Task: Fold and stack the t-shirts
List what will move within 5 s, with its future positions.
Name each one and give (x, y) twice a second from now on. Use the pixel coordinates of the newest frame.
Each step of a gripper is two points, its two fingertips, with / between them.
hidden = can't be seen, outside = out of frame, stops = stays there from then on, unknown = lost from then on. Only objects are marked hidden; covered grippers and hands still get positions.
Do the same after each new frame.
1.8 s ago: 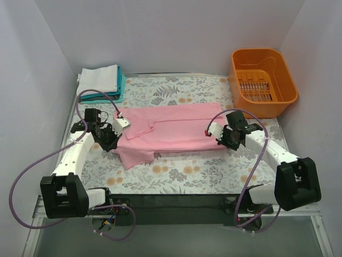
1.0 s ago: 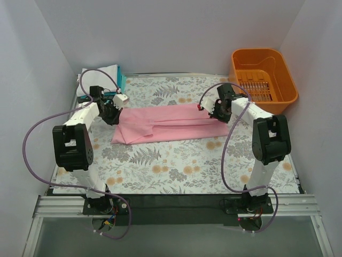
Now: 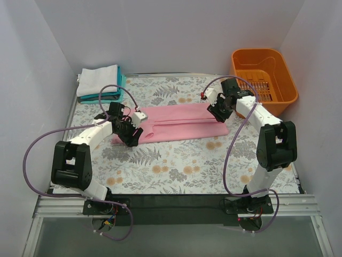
pink t-shirt: (170, 124) (170, 124) (170, 124) (170, 124) (169, 124) (169, 125) (172, 132) stops
robot's left gripper: (132, 139)/(138, 145) (129, 141)/(134, 147) (129, 141)/(130, 142) (130, 114)/(131, 115) (124, 106)/(128, 110) (126, 119)/(131, 121) (125, 143)/(130, 144) (128, 107)/(134, 109) (130, 112)/(136, 113) (133, 116)/(135, 116) (133, 116)/(134, 117)
robot's right gripper: (217, 121)/(221, 116) (217, 122)/(220, 117) (217, 122)/(220, 117) (217, 123)/(221, 118) (217, 124)/(220, 119) (213, 126)/(216, 122) (217, 134)/(220, 129) (216, 133)/(220, 127) stops

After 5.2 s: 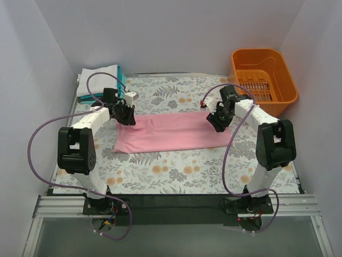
robot's left gripper: (135, 123)/(136, 124) (140, 136)/(143, 138) (132, 123)/(138, 127) (134, 135)/(142, 139) (138, 134)/(144, 138) (140, 138)/(143, 139) (130, 116)/(131, 116) (130, 121)/(131, 122) (140, 138)/(141, 139) (136, 137)/(139, 139) (136, 130)/(140, 131)
robot's right gripper: (217, 131)/(221, 125) (217, 131)/(221, 125) (199, 115)/(203, 109) (164, 117)/(168, 113) (150, 119)/(153, 116) (150, 121)/(151, 120) (151, 120)/(151, 119) (155, 118)/(155, 117) (155, 118)/(155, 118) (156, 119)/(157, 117) (150, 105)/(152, 103)

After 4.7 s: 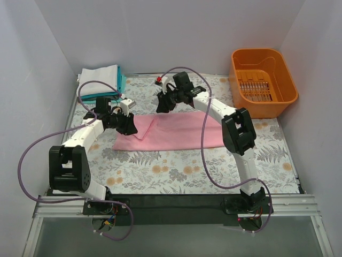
pink t-shirt: (172, 132) (172, 132) (172, 132) (172, 132) (176, 136) (173, 136) (172, 135) (169, 129) (168, 124) stops
robot's left gripper: (135, 130)/(138, 132) (135, 131)/(139, 132) (132, 133)/(137, 134) (127, 131)/(130, 130) (127, 134)/(129, 133) (142, 97)/(145, 97) (139, 105)/(141, 105) (143, 106)/(145, 106) (147, 94)/(152, 94) (149, 107)/(151, 107) (155, 121)/(157, 121)
robot's right gripper: (156, 112)/(158, 109) (149, 117)/(151, 115) (159, 117)/(162, 113) (204, 114)/(207, 112) (211, 135)/(212, 134) (200, 159)/(201, 157) (199, 155)/(200, 153) (192, 164)/(193, 163) (180, 151)/(182, 149) (183, 155)/(184, 154) (178, 164)/(179, 161)

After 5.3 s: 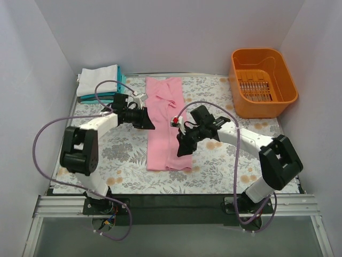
pink t-shirt: (167, 124) (167, 124) (167, 124) (167, 124) (166, 128) (166, 123) (167, 117) (166, 113) stops
robot's left gripper: (154, 128)/(156, 128) (150, 155)/(152, 165) (155, 164)/(155, 171) (155, 168)/(155, 171) (152, 173)/(152, 175) (152, 160)/(152, 161) (151, 133)/(151, 134) (151, 116)/(152, 118) (148, 108)/(151, 115) (146, 99)/(148, 101) (155, 115)/(156, 115)
robot's right gripper: (177, 156)/(178, 152) (191, 166)/(190, 155) (188, 173)/(186, 166) (184, 168)/(184, 167) (183, 172)/(182, 172) (184, 159)/(184, 158) (183, 137)/(183, 136) (181, 118)/(181, 117) (179, 113)/(179, 104) (177, 103)/(178, 101) (176, 111)/(176, 110)

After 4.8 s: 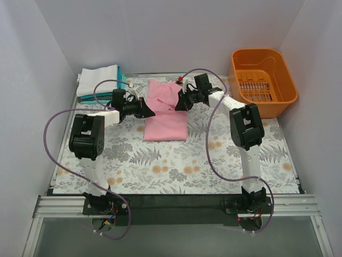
pink t-shirt: (166, 111) (166, 111) (165, 111) (164, 113) (161, 117) (161, 117) (163, 119) (164, 123) (165, 126) (165, 133) (165, 140)
robot's left gripper: (155, 114)/(156, 114) (153, 111)/(154, 111) (152, 118)/(153, 118) (153, 137)/(153, 136) (145, 130)/(148, 131) (152, 145)/(155, 151) (152, 147)/(154, 153) (152, 150)/(153, 151) (149, 151)/(152, 160) (151, 158)/(151, 160) (150, 162)/(150, 164)
robot's right gripper: (175, 110)/(175, 109) (175, 110)/(176, 110) (169, 119)/(170, 117) (171, 139)/(173, 139) (180, 136)/(183, 129) (186, 148)/(185, 138) (183, 146)/(182, 137) (182, 144)/(182, 143) (184, 152)/(184, 151) (186, 156)/(185, 155) (185, 162)/(185, 161)

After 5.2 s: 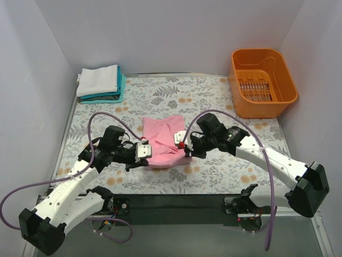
pink t-shirt: (165, 142) (165, 138) (165, 136) (165, 136) (165, 153) (166, 158) (166, 158) stops
robot's left gripper: (149, 163)/(149, 165) (145, 127)/(146, 128) (140, 116)/(143, 119) (142, 124)/(146, 127) (140, 127)/(144, 132) (154, 141)/(155, 149) (160, 141)/(160, 147) (157, 149)/(158, 155) (162, 142)/(163, 149) (165, 148)/(165, 154) (164, 144)/(165, 151)
robot's right gripper: (185, 156)/(185, 155) (178, 125)/(178, 124) (177, 122)/(179, 112) (168, 139)/(169, 135) (169, 170)/(169, 166) (175, 134)/(178, 129) (172, 136)/(174, 134) (167, 139)/(169, 136) (165, 141)/(166, 138) (165, 144)/(166, 141) (165, 145)/(166, 142)

